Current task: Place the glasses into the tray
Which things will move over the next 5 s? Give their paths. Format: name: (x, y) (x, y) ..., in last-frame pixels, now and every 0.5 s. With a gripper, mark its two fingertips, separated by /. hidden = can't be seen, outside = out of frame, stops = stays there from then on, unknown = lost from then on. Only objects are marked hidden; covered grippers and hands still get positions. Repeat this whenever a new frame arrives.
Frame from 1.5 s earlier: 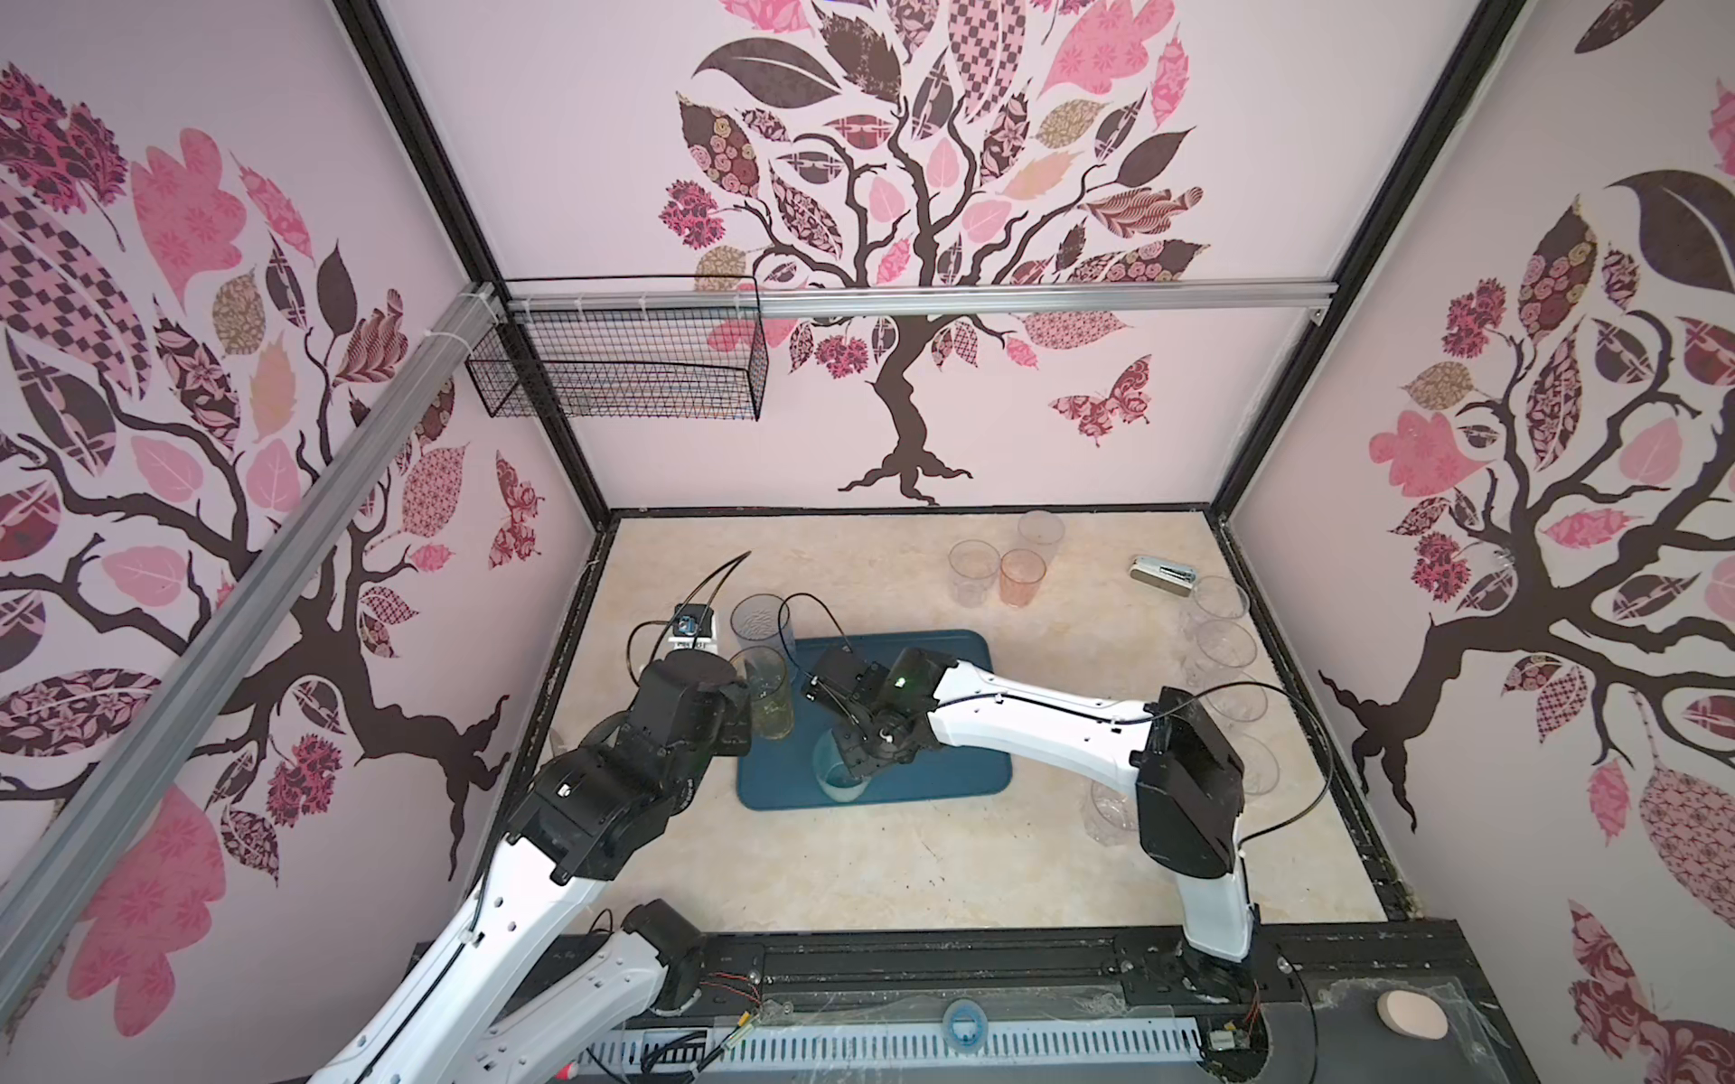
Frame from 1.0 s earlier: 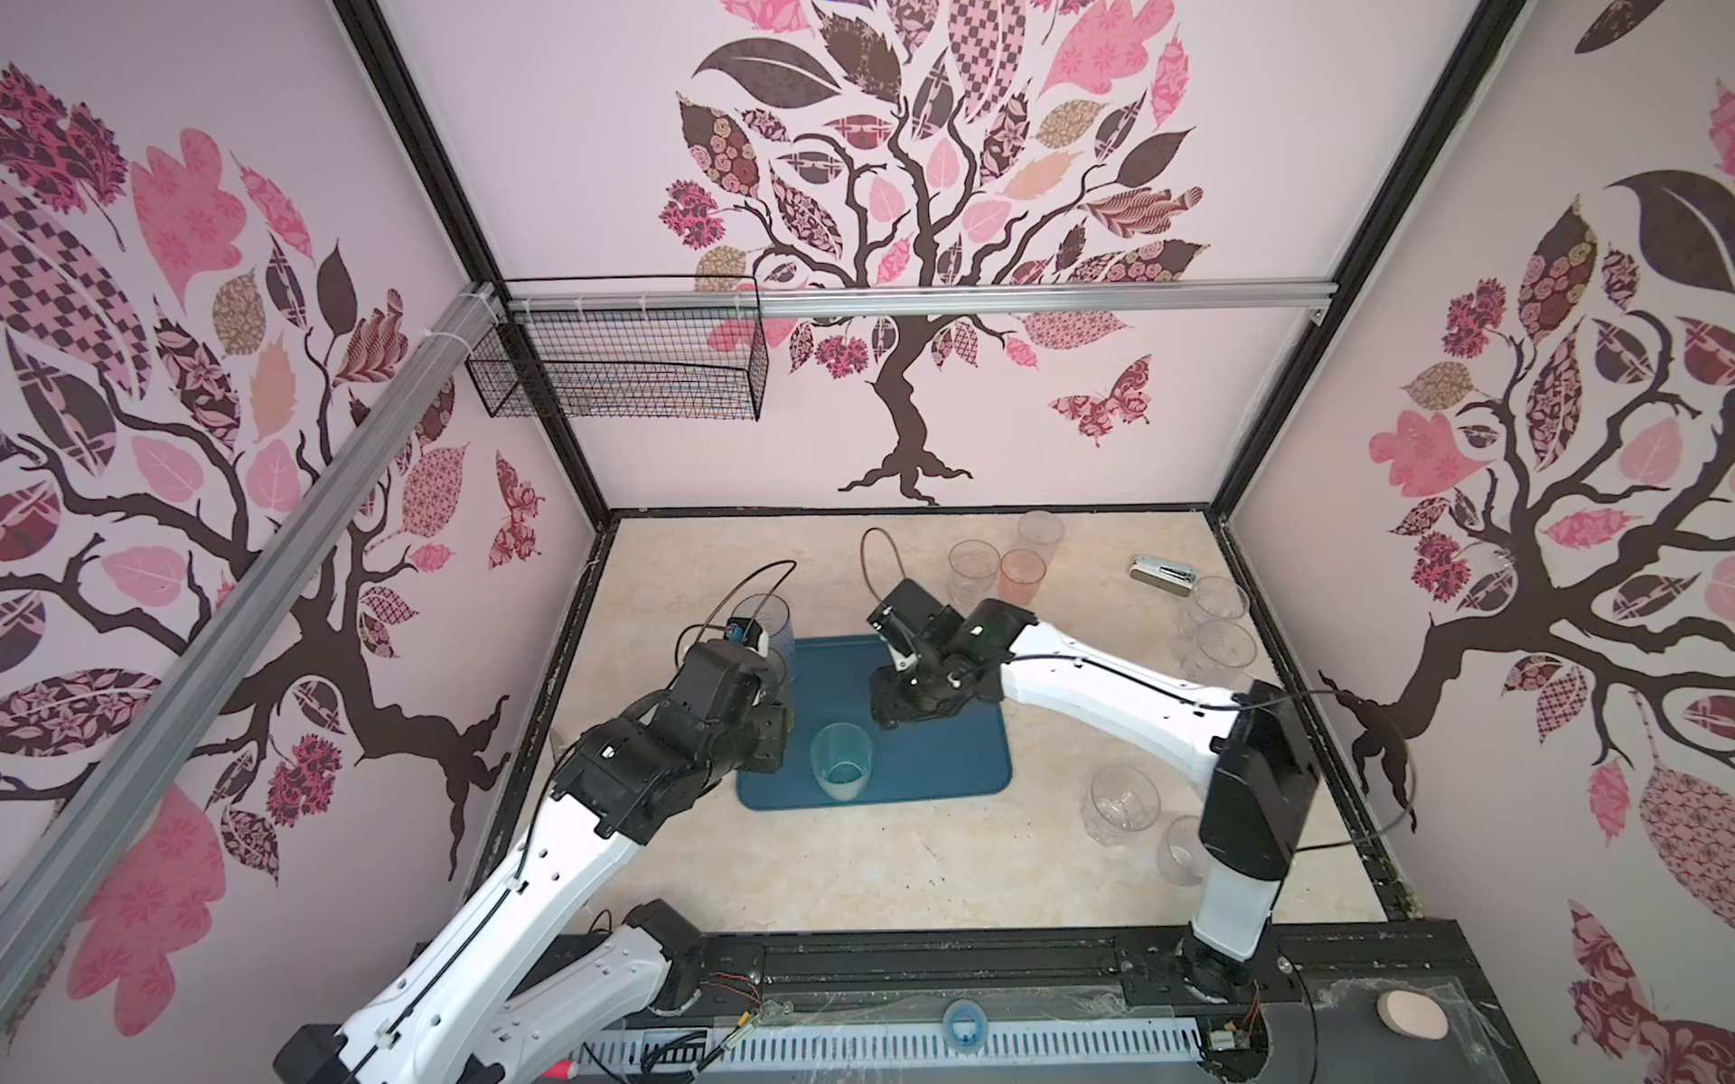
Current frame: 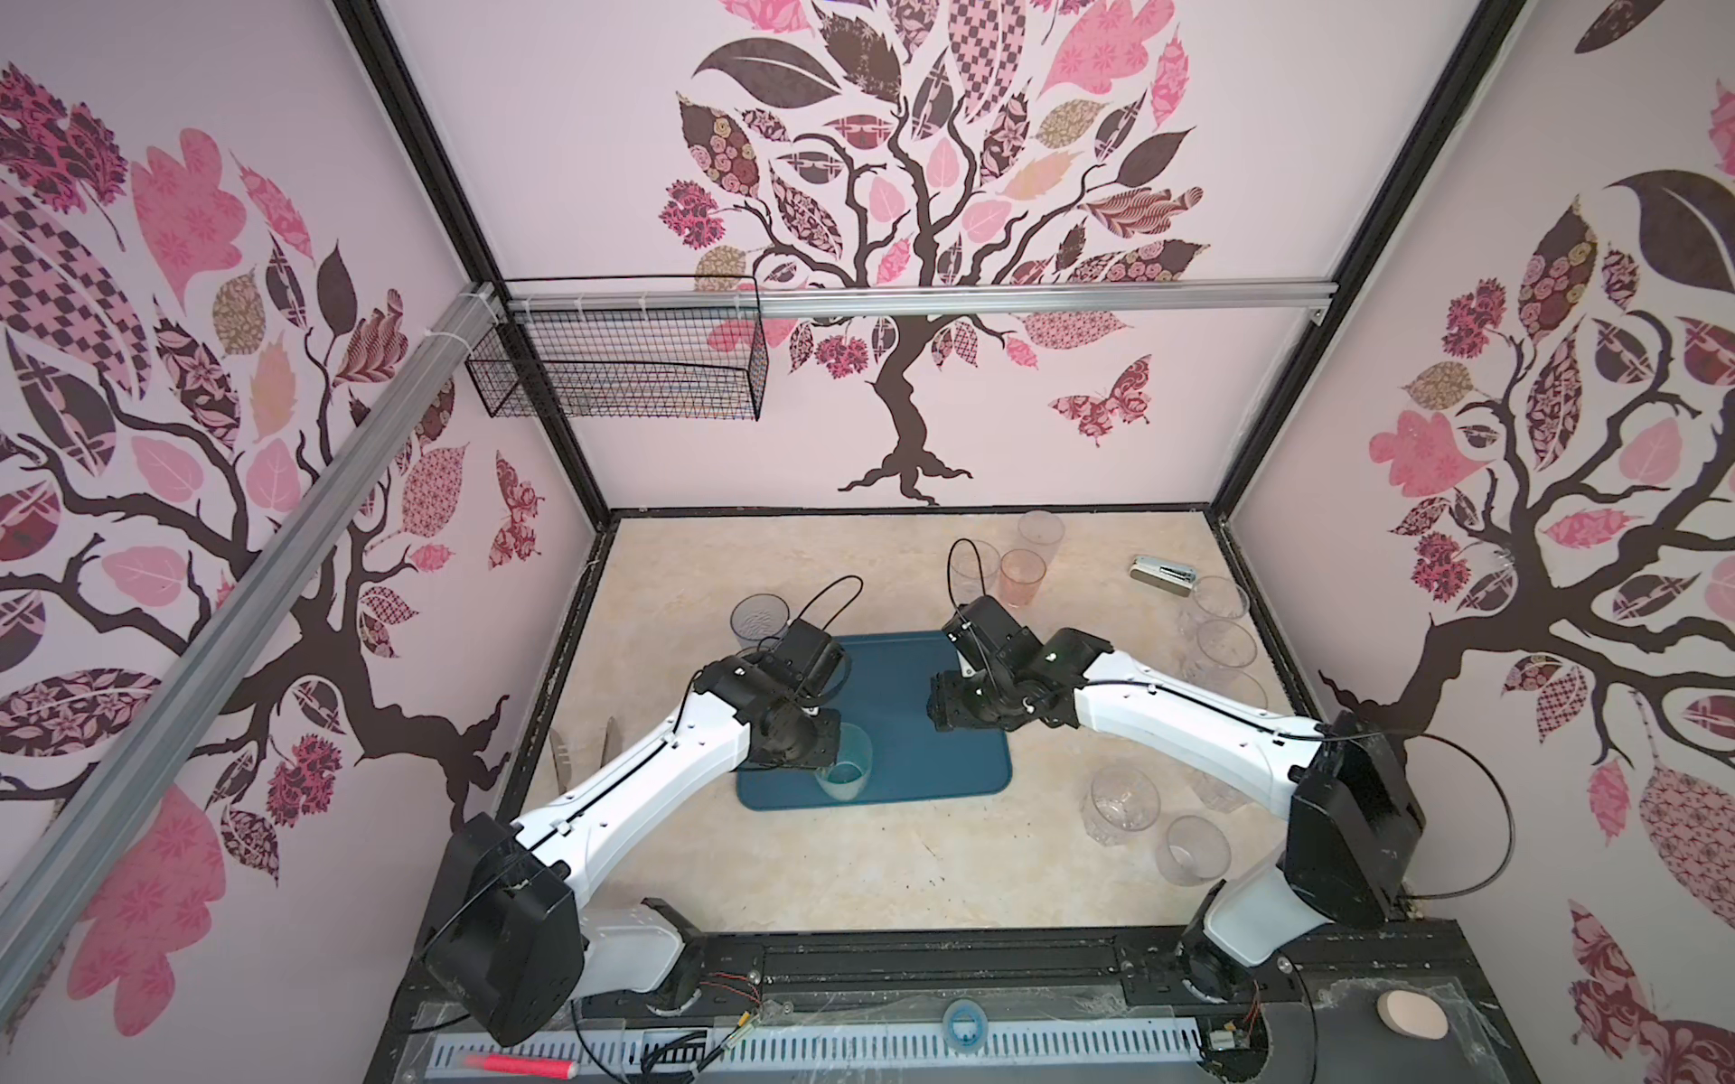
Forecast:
teal translucent glass: (840, 762) (814, 759) (788, 757) (775, 754) stops
robot's left gripper: (809, 752)/(821, 753) (785, 756)/(786, 756) (751, 745)/(752, 745) (741, 742)/(742, 742) (745, 741)/(745, 741) (742, 743)/(742, 743) (733, 741)/(746, 743) (729, 708)/(750, 709) (827, 655)/(853, 661) (855, 652)/(881, 662) (858, 645)/(886, 659)
robot's right gripper: (928, 711)/(968, 709) (927, 710)/(967, 708) (930, 714)/(970, 711) (931, 717)/(972, 714) (930, 713)/(970, 711) (927, 709)/(968, 707) (925, 704)/(966, 702) (937, 692)/(979, 689) (1039, 664)/(1085, 669) (1095, 742)/(1141, 749) (1081, 796)/(1127, 802)

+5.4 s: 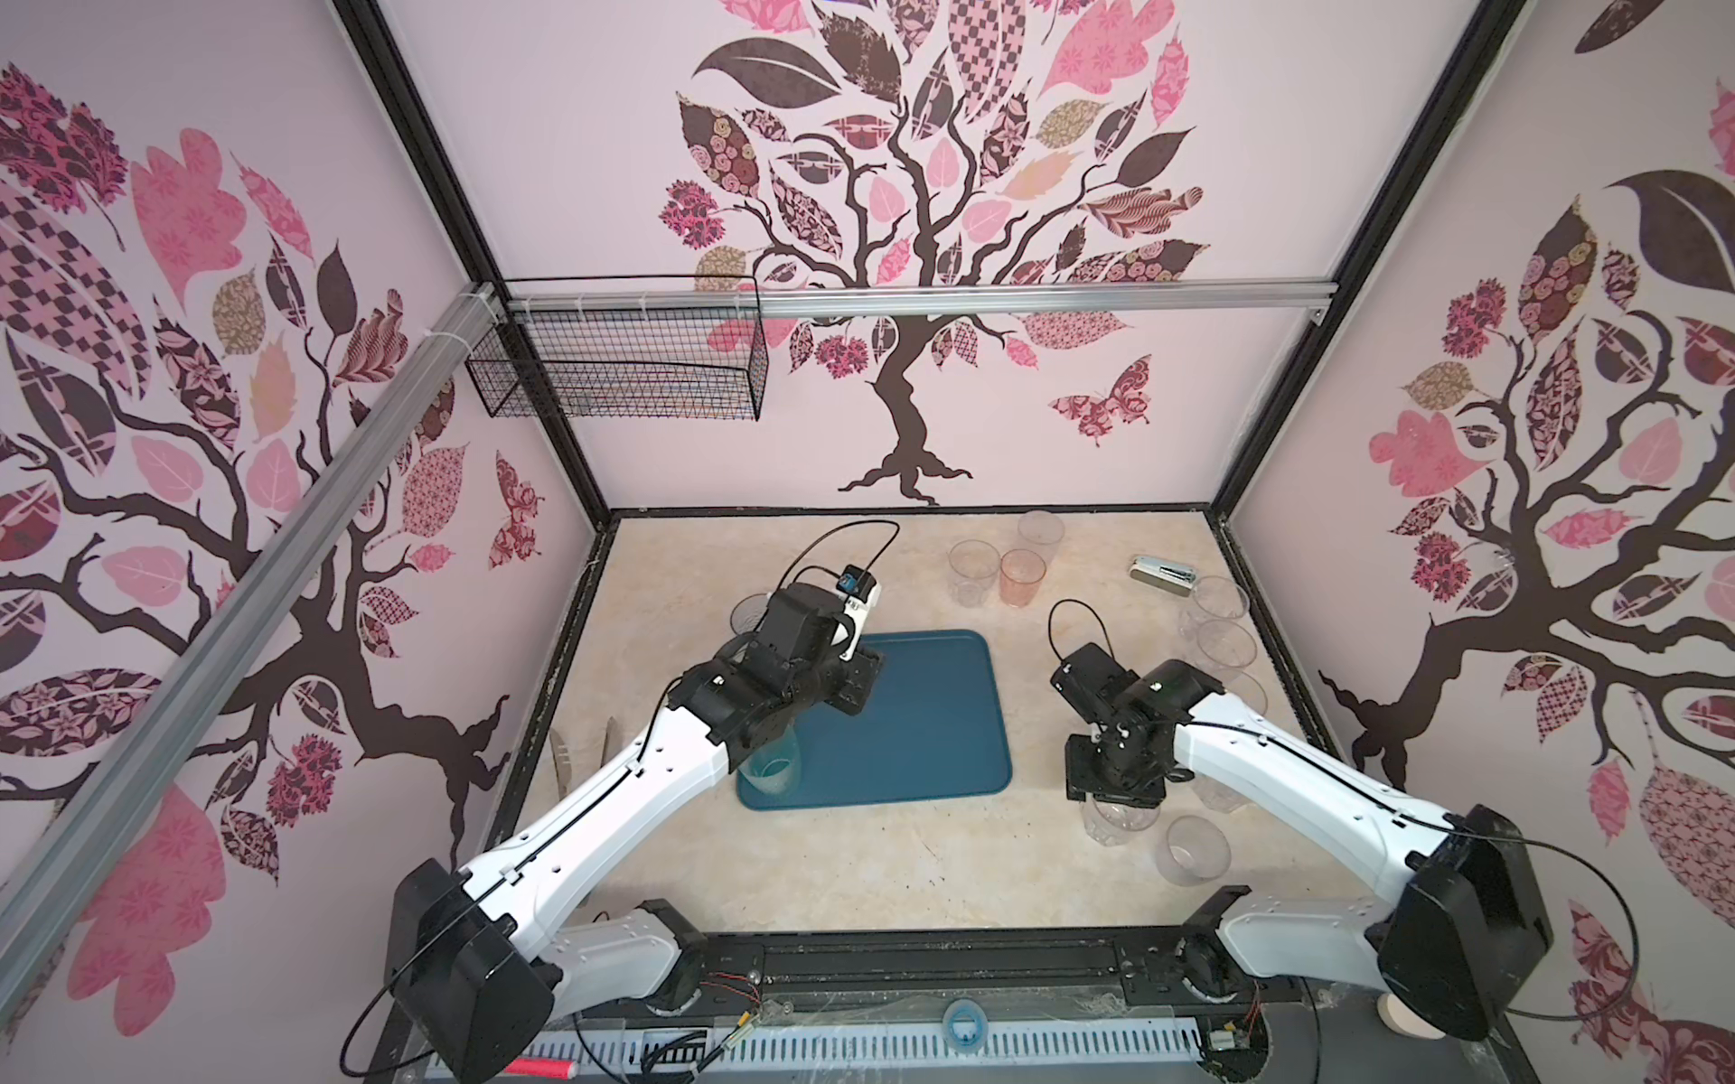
clear faceted glass: (1117, 805) (1117, 805) (1111, 772) (1071, 709) (981, 675) (894, 678) (890, 680) (889, 680) (889, 680) (880, 676) (862, 661)
robot's left gripper: (852, 646)/(882, 660) (853, 646)/(882, 660) (853, 646)/(882, 662) (842, 642)/(872, 658) (757, 624)/(791, 630) (756, 640)/(791, 645) (769, 645)/(803, 650) (822, 674)/(853, 683) (818, 679)/(849, 687) stops
robot's right gripper: (1074, 792)/(1118, 798) (1081, 797)/(1106, 799) (1082, 768)/(1087, 769) (1062, 720)/(1067, 720) (941, 679)/(945, 678) (862, 682)/(872, 680) (841, 654)/(868, 649) (908, 662)/(951, 681) (890, 649)/(923, 694) (871, 652)/(897, 703) (834, 645)/(861, 693)

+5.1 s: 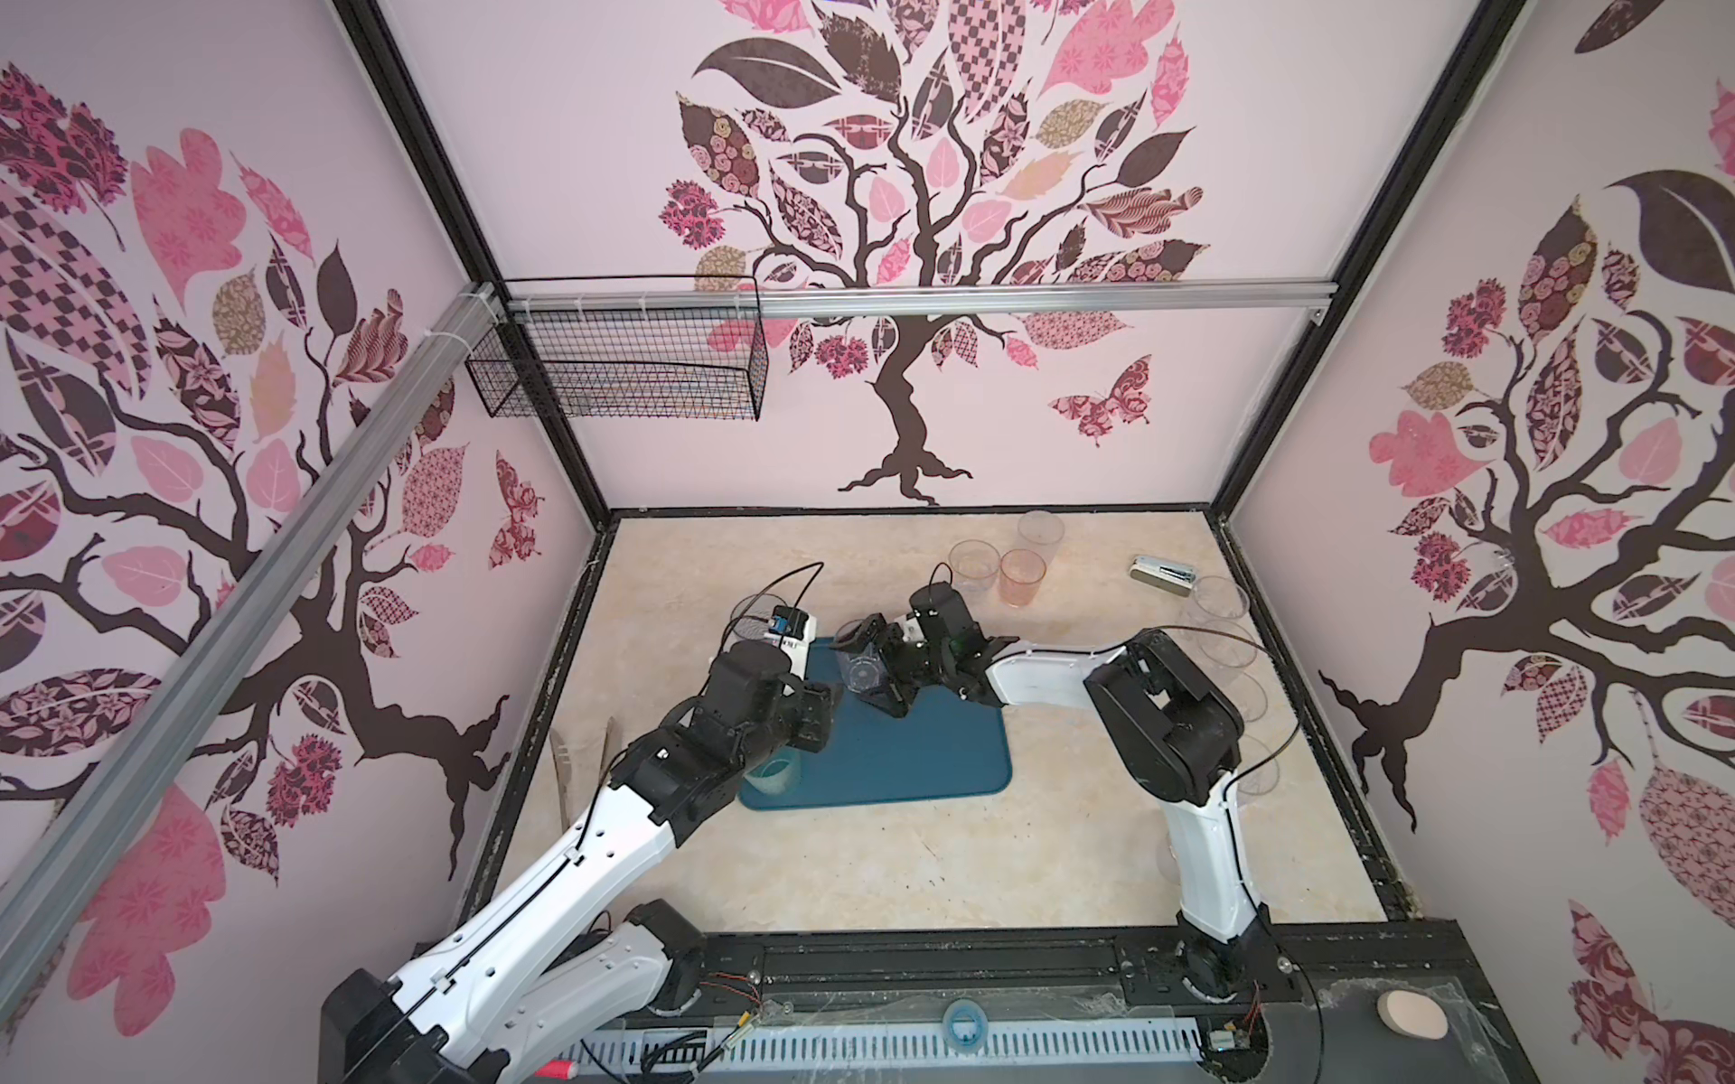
robot's left gripper: (810, 682)/(841, 689) (810, 682)/(841, 690) (809, 683)/(840, 691) (809, 684)/(841, 692) (829, 681)/(860, 692) (870, 694)/(903, 710) (868, 680)/(903, 696) stops
robot's right gripper: (829, 647)/(856, 695) (848, 640)/(883, 679) (843, 626)/(878, 661) (826, 629)/(860, 664) (901, 580)/(936, 611) (1005, 513)/(1026, 520) (987, 541)/(1008, 545) (980, 556)/(992, 558) (982, 555)/(988, 556) (1004, 572)/(1009, 572) (1001, 562)/(1022, 563)

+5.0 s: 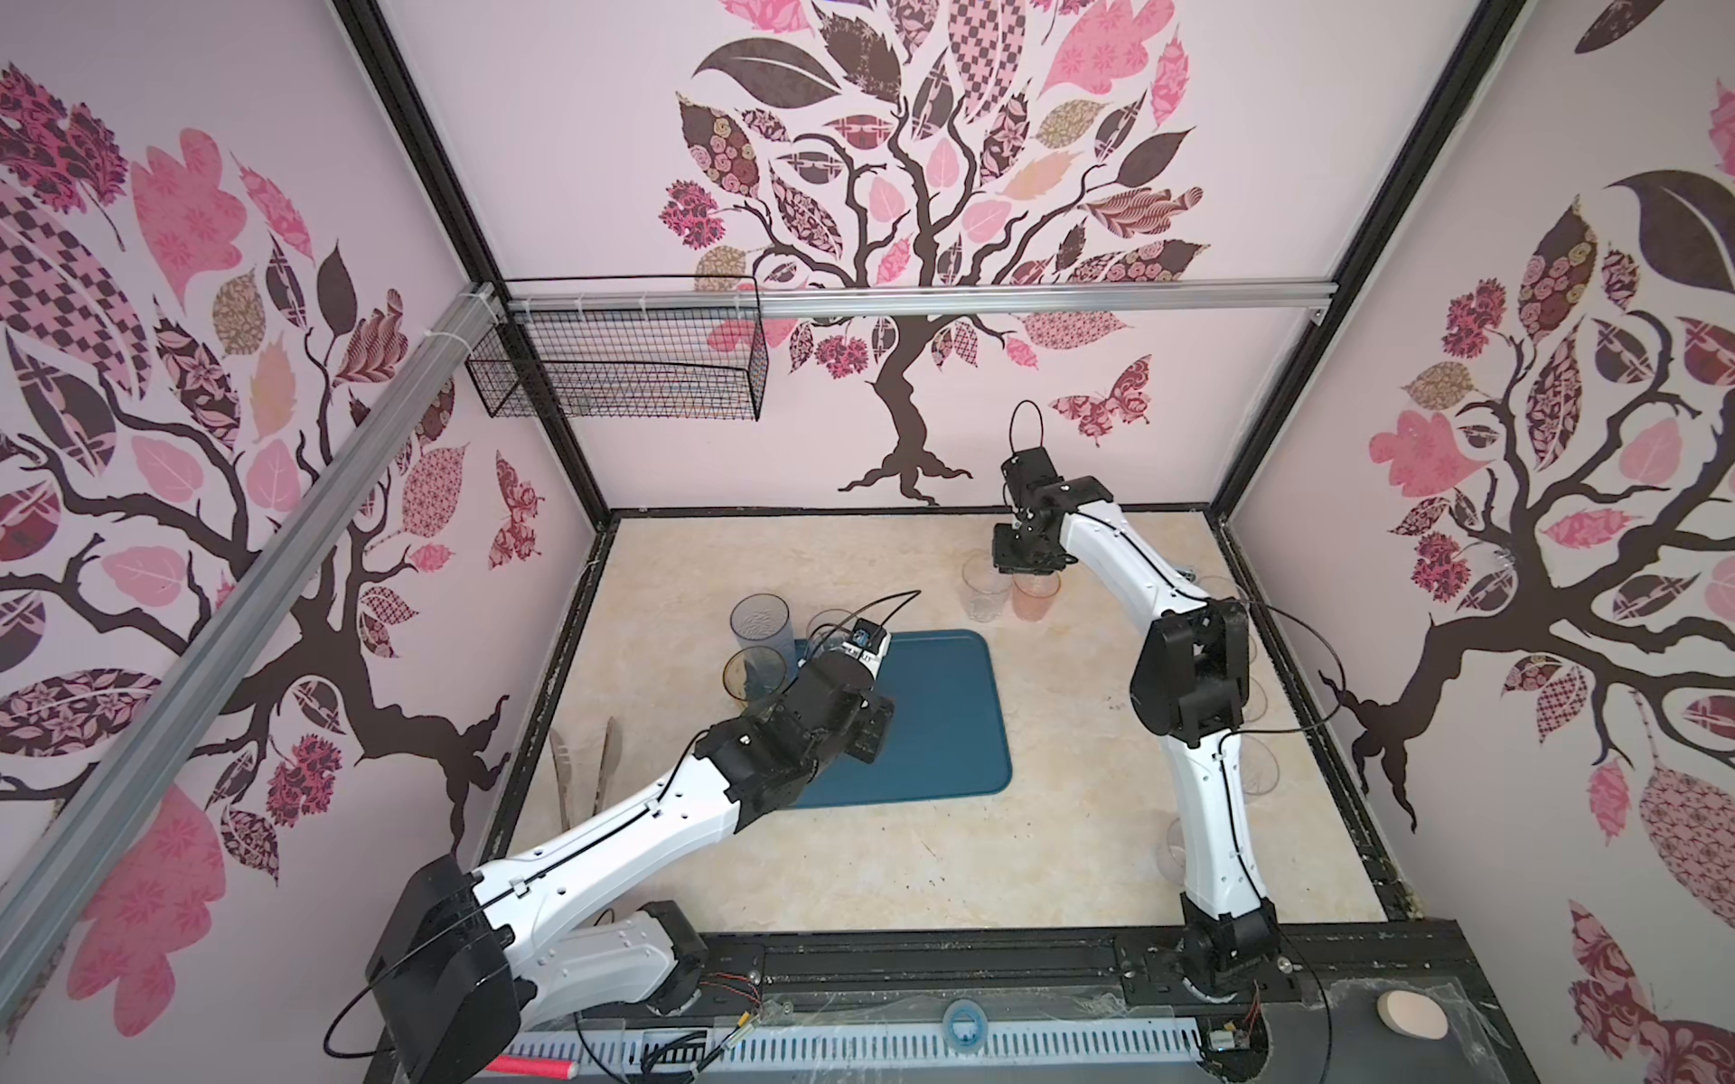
clear faceted glass: (984, 588) (984, 588) (984, 588) (976, 589) (945, 618) (942, 688) (919, 714) (914, 710) (914, 707) (906, 703) (897, 699)
robot's left gripper: (858, 685)/(893, 701) (828, 663)/(868, 677) (818, 668)/(861, 682) (822, 670)/(864, 685) (796, 661)/(840, 674) (767, 666)/(814, 677) (769, 661)/(816, 669) (772, 657)/(819, 665) (791, 662)/(837, 673) stops
robot's right gripper: (1001, 565)/(1022, 566) (952, 567)/(980, 566) (960, 580)/(973, 579) (956, 579)/(958, 578) (923, 620)/(926, 619) (937, 704)/(940, 703) (902, 710)/(905, 709) (875, 712)/(892, 708) (940, 675)/(980, 680) (910, 713)/(950, 731) (871, 708)/(906, 730)

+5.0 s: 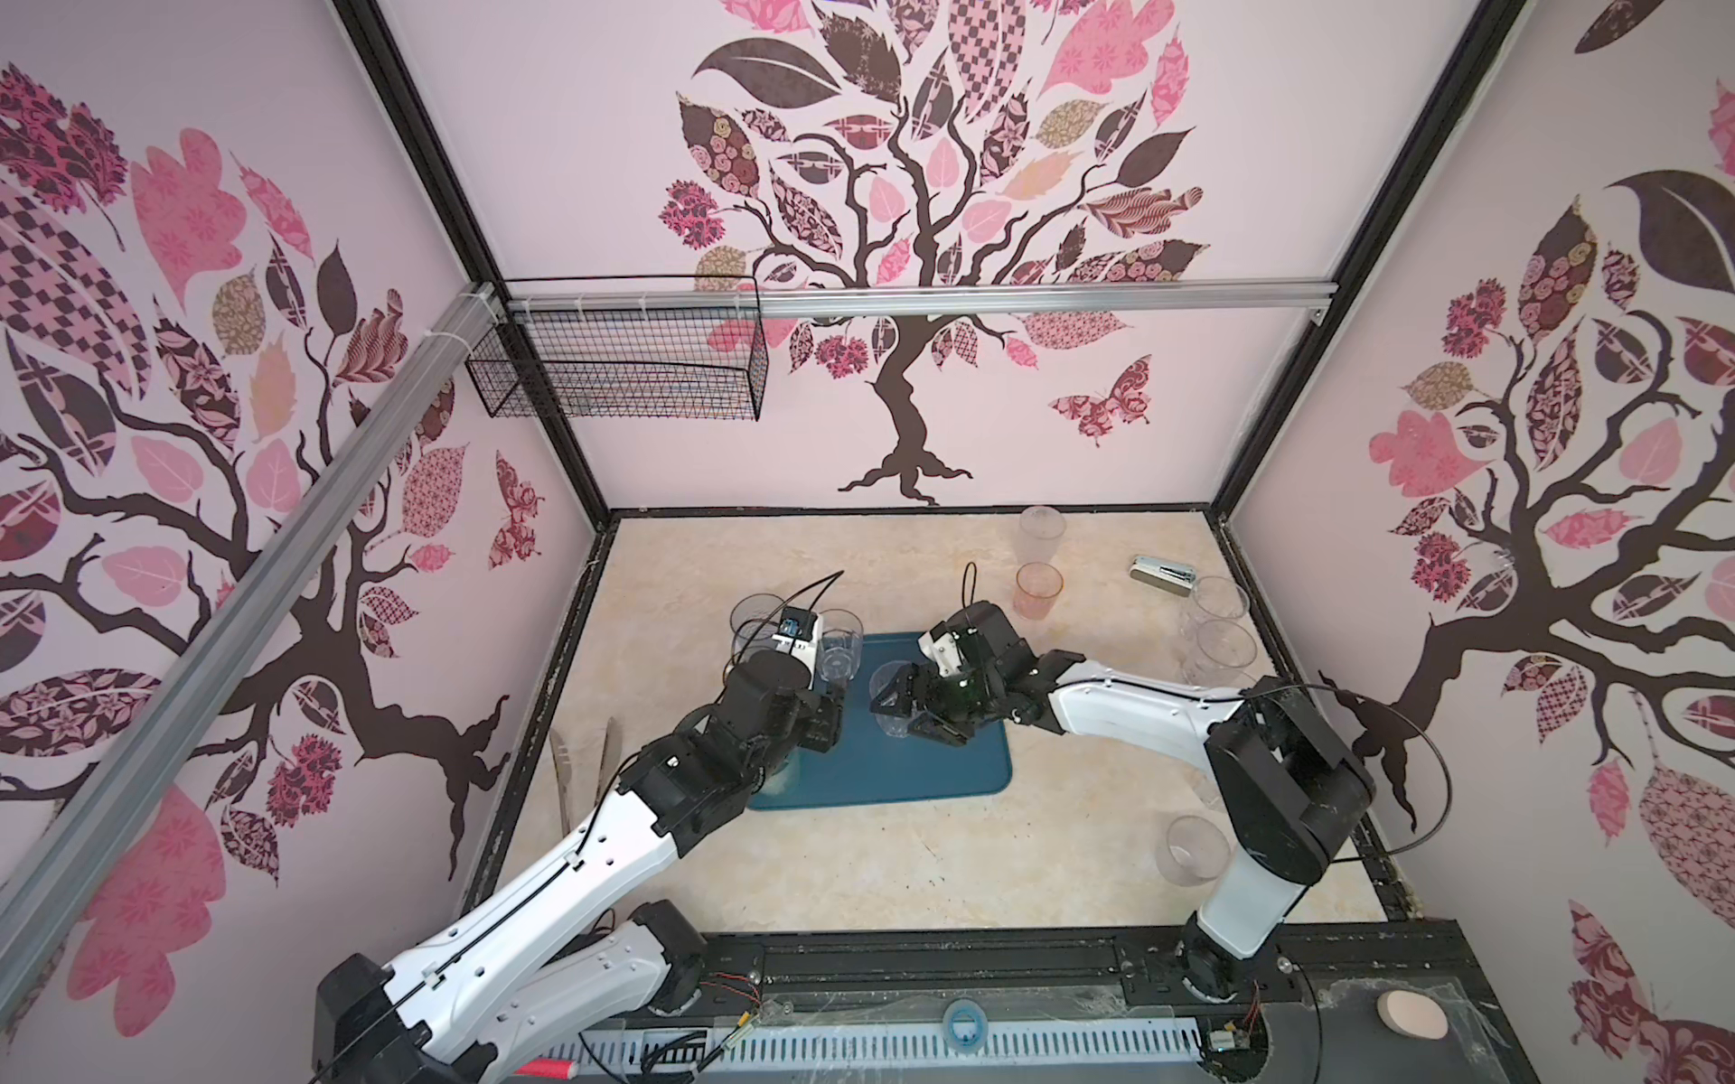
clear faceted glass: (897, 699) (897, 697) (897, 696) (872, 699) (851, 695) hidden hidden hidden hidden hidden hidden
robot's left gripper: (802, 671)/(846, 682) (795, 670)/(840, 683) (800, 671)/(845, 684) (798, 673)/(843, 686) (795, 673)/(840, 685) (797, 673)/(841, 686) (874, 671)/(914, 692) (902, 678)/(940, 704) stops
robot's right gripper: (871, 708)/(906, 730) (882, 699)/(922, 720) (896, 676)/(937, 697) (859, 687)/(899, 708) (832, 681)/(871, 704) (854, 657)/(889, 683) (1007, 584)/(1041, 618) (1177, 612)/(1227, 651) (1190, 650)/(1226, 675) (1181, 669)/(1206, 688) (1181, 678)/(1187, 683)

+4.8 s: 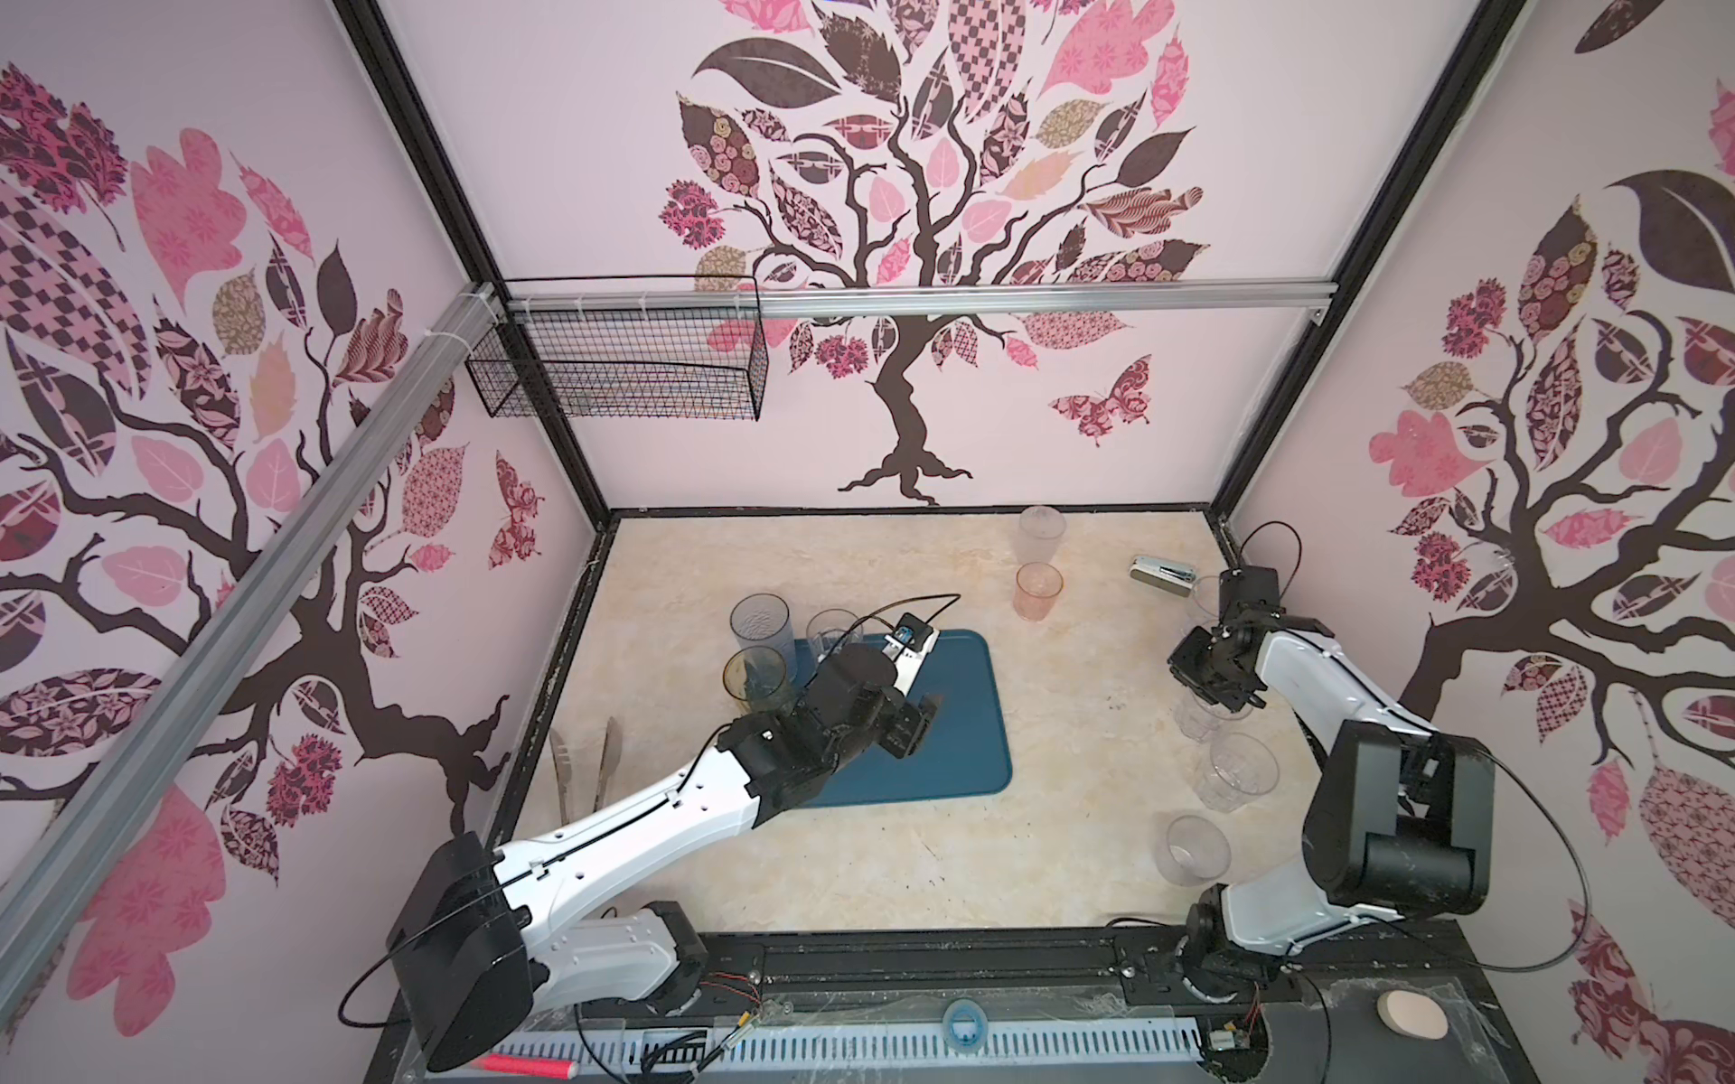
clear faceted glass: (1212, 707) (1187, 696) (1128, 691) (1019, 702) (924, 743) (859, 764) (846, 759) stops
robot's left gripper: (901, 668)/(940, 695) (900, 668)/(939, 696) (890, 662)/(930, 688) (797, 641)/(843, 658) (692, 662)/(744, 661) (683, 664)/(735, 660) (685, 664)/(737, 662) (694, 658)/(745, 659) (748, 647)/(795, 654) (758, 644)/(804, 652) (815, 650)/(857, 662)
robot's right gripper: (1182, 677)/(1191, 685) (1166, 674)/(1170, 677) (1109, 671)/(1113, 673) (993, 690)/(998, 690) (876, 763)/(880, 762) (829, 769)/(833, 767) (807, 773)/(828, 763) (828, 753)/(862, 741) (867, 753)/(897, 756) (847, 749)/(876, 752) (994, 640)/(1030, 653)

